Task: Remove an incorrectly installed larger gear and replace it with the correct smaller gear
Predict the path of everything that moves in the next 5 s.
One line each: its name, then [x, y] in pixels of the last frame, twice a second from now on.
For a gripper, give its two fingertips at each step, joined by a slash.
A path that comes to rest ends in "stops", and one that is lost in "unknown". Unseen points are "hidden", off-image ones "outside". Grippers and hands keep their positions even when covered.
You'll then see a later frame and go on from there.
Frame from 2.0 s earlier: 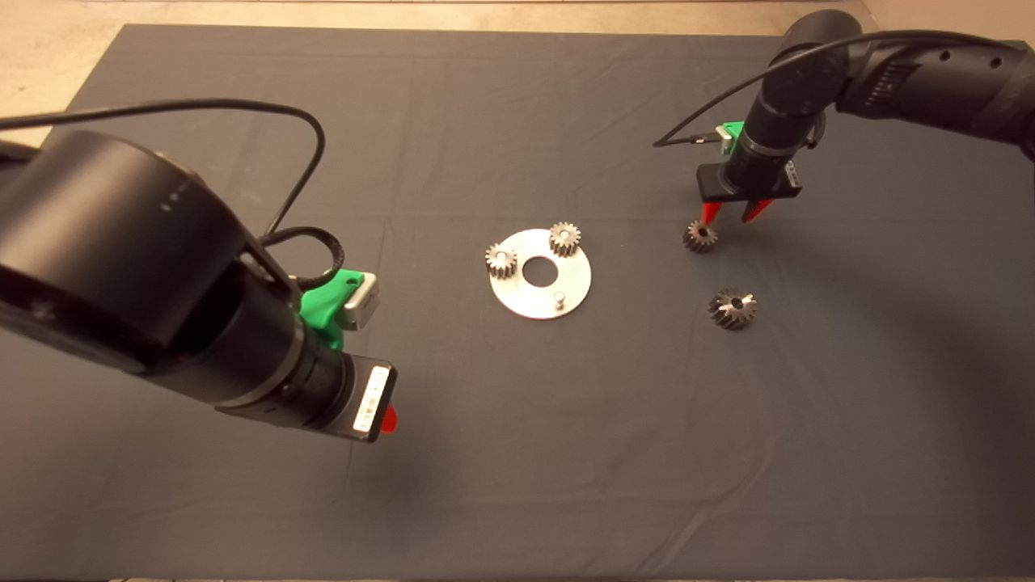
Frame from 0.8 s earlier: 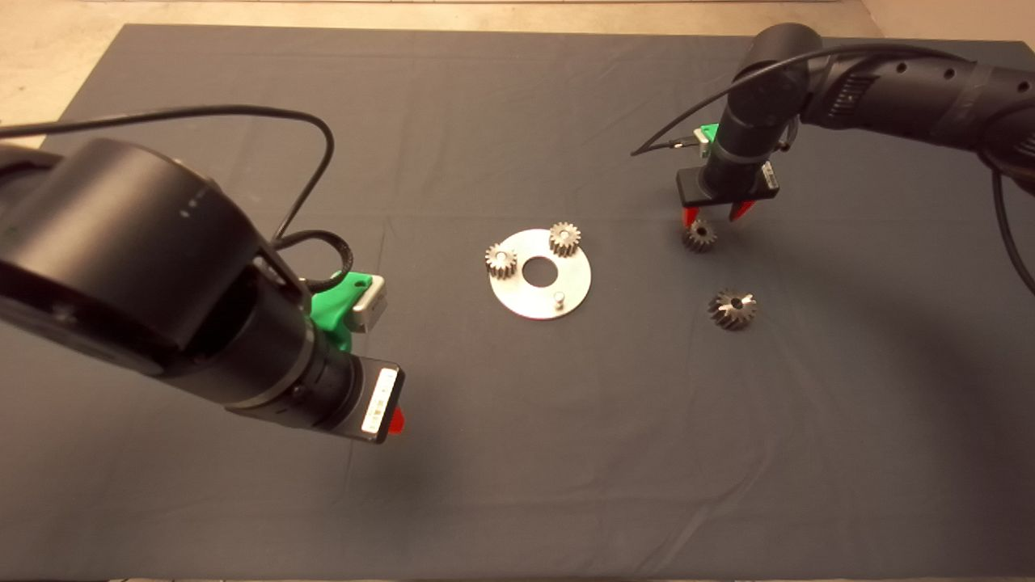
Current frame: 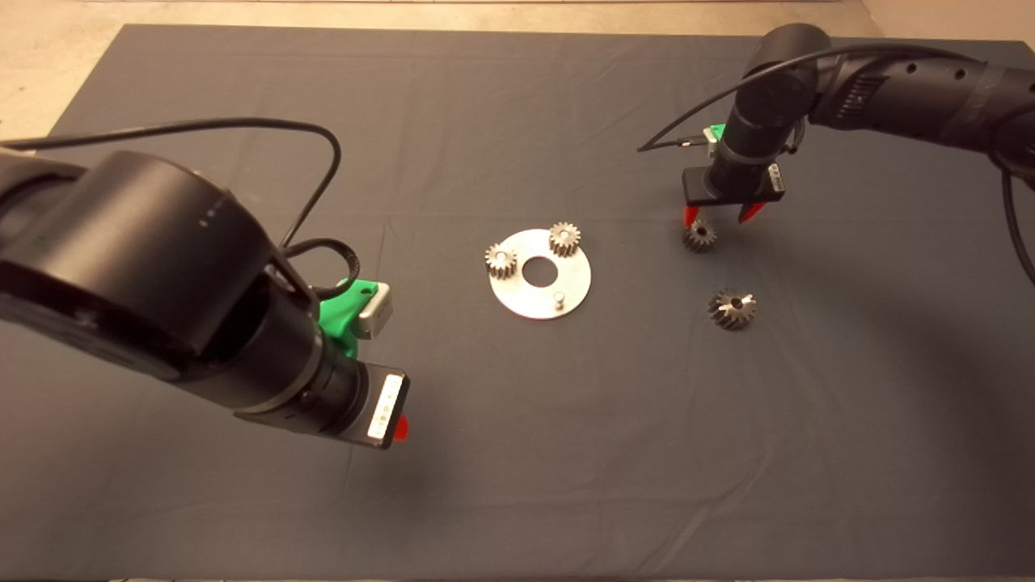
robot's left gripper: [339, 423]/[397, 432] [341, 424]/[399, 432] [345, 424]/[403, 433] [351, 423]/[408, 433] [352, 423]/[410, 433] [354, 423]/[411, 433] [354, 423]/[411, 433] [354, 423]/[411, 433] [354, 423]/[412, 433] [361, 422]/[418, 433] [364, 421]/[420, 432]
robot's right gripper: [692, 224]/[738, 222] [685, 228]/[738, 226] [684, 228]/[737, 226] [686, 229]/[739, 229] [688, 235]/[742, 236] [688, 246]/[741, 247] [689, 243]/[737, 243] [679, 237]/[723, 234] [676, 234]/[720, 230] [706, 229]/[751, 228] [712, 229]/[756, 229]

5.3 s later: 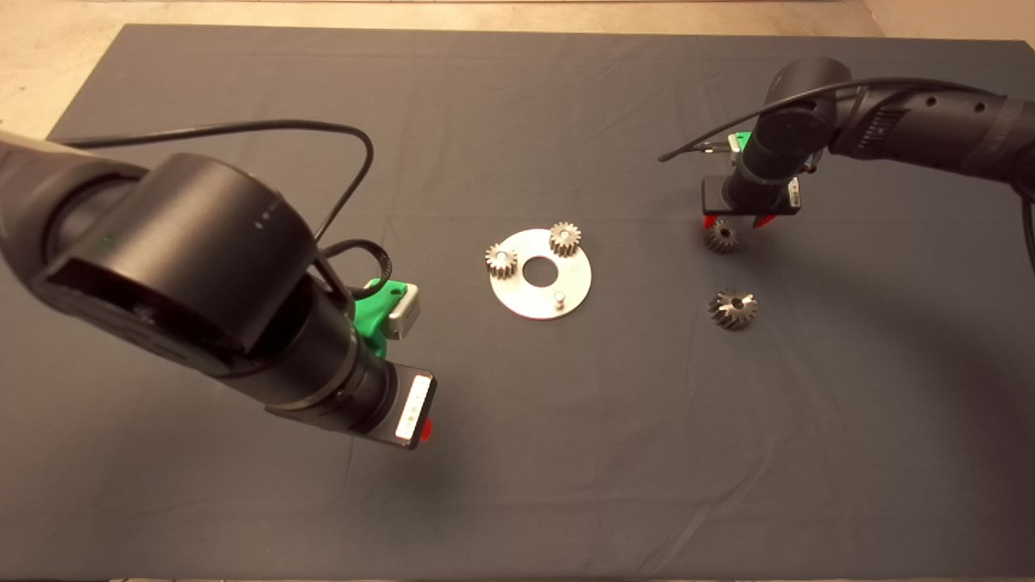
small metal gear: [721, 236] [725, 245] [736, 252] [737, 254] [737, 254] [737, 254] [740, 252] [744, 249] [750, 247] stops
robot's left gripper: [364, 421]/[421, 431] [364, 420]/[421, 431] [369, 419]/[425, 431] [372, 428]/[429, 439] [377, 425]/[433, 435] [390, 423]/[446, 435] stops
robot's right gripper: [714, 229]/[755, 229] [716, 240]/[758, 242] [725, 259]/[768, 262] [722, 268]/[764, 270] [721, 265]/[763, 265] [720, 263]/[762, 262] [719, 261]/[761, 261] [721, 256]/[758, 257] [740, 239]/[774, 242] stops

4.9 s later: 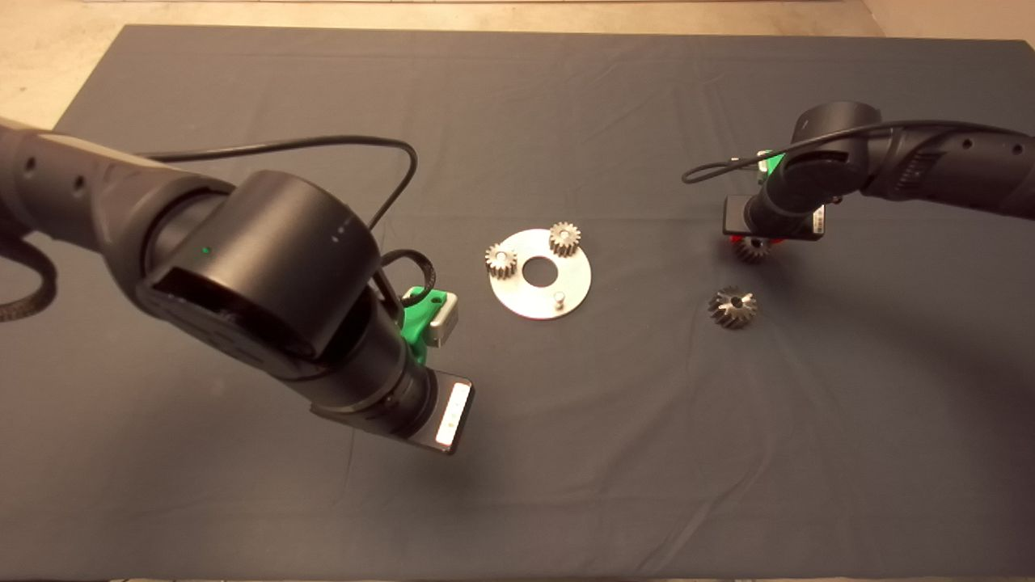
small metal gear: [755, 246] [756, 246] [761, 249] [769, 255] [771, 261] [770, 264] [774, 267] [783, 270] [785, 270] [786, 271] [805, 273]
robot's right gripper: [741, 241]/[769, 243] [745, 241]/[771, 243] [753, 241]/[778, 244] [763, 250]/[788, 253] [761, 258]/[785, 261] [759, 261]/[786, 265] [763, 262]/[790, 267] [771, 263]/[798, 268] stops

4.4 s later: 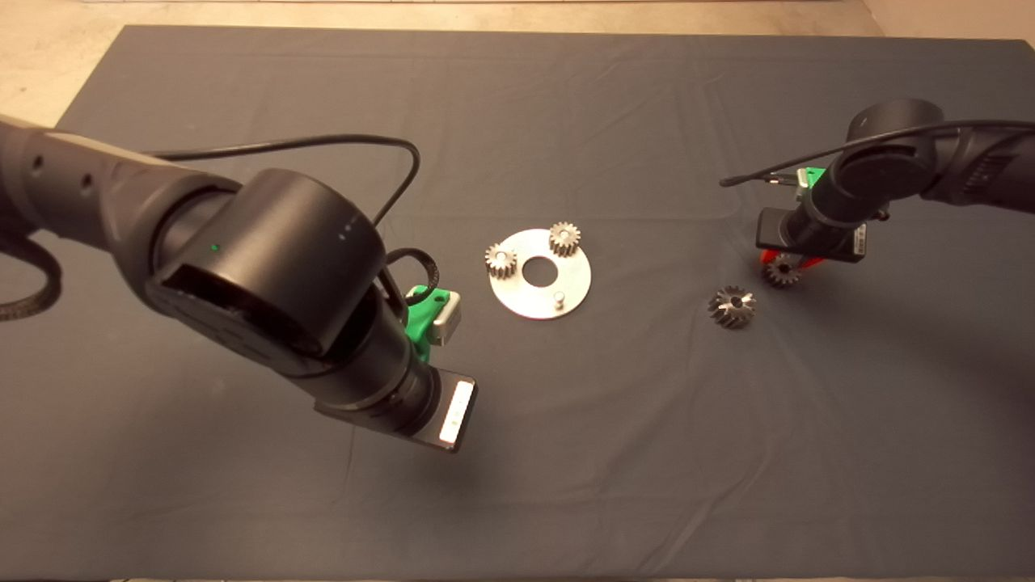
small metal gear: [783, 270] [801, 273] [820, 276] [830, 276] [805, 264] [780, 253] [730, 244] [675, 236] [634, 238] [601, 258] [587, 289]
robot's left gripper: [401, 423]/[457, 436] [409, 423]/[465, 437] [411, 421]/[466, 435] [411, 426]/[467, 439] [412, 428]/[467, 442] [406, 425]/[461, 436] [388, 418]/[442, 428] stops
robot's right gripper: [771, 263]/[797, 268] [771, 264]/[796, 268] [785, 265]/[809, 269] [831, 271]/[855, 276] [816, 280]/[840, 286] [770, 251]/[794, 256] [701, 238]/[724, 241] [654, 225]/[676, 227] [619, 230]/[641, 231] [582, 249]/[604, 248] [570, 295]/[592, 292]

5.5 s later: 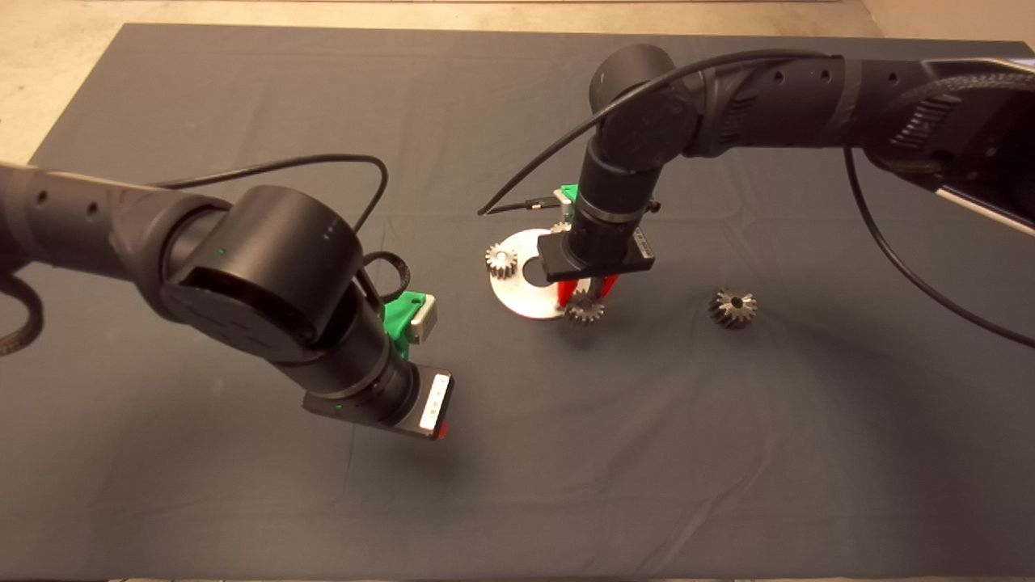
small metal gear: [584, 307] [596, 297] [589, 270] [582, 262] [577, 260] [572, 274] [567, 287] [565, 295] [566, 297] [567, 297] [587, 280]
robot's left gripper: [385, 421]/[438, 429] [382, 419]/[434, 428] [383, 407]/[435, 414] [381, 390]/[432, 394] [381, 381]/[431, 385] [380, 380]/[431, 384] [380, 380]/[430, 384] [380, 380]/[431, 384] [381, 377]/[431, 381] [395, 378]/[445, 384] [402, 380]/[452, 386]
robot's right gripper: [569, 304]/[591, 301] [584, 289]/[605, 287] [578, 260]/[599, 258] [571, 251]/[592, 248] [566, 249]/[587, 247] [555, 273]/[576, 270] [553, 286]/[574, 284] [553, 290]/[574, 288] [553, 291]/[574, 290] [558, 289]/[578, 288] [578, 269]/[599, 268]

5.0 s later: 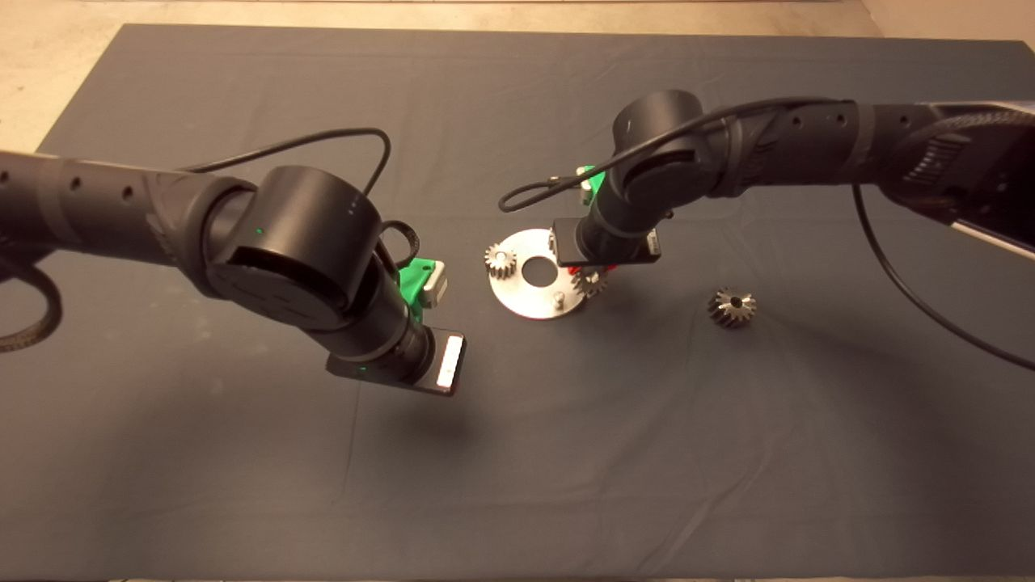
small metal gear: [587, 280] [589, 263] [586, 269] [579, 278] [565, 283] stops
robot's right gripper: [578, 269]/[599, 268] [580, 254]/[601, 254] [575, 258]/[596, 257] [569, 271]/[590, 270] [554, 268]/[575, 267] [546, 283]/[566, 281] stops

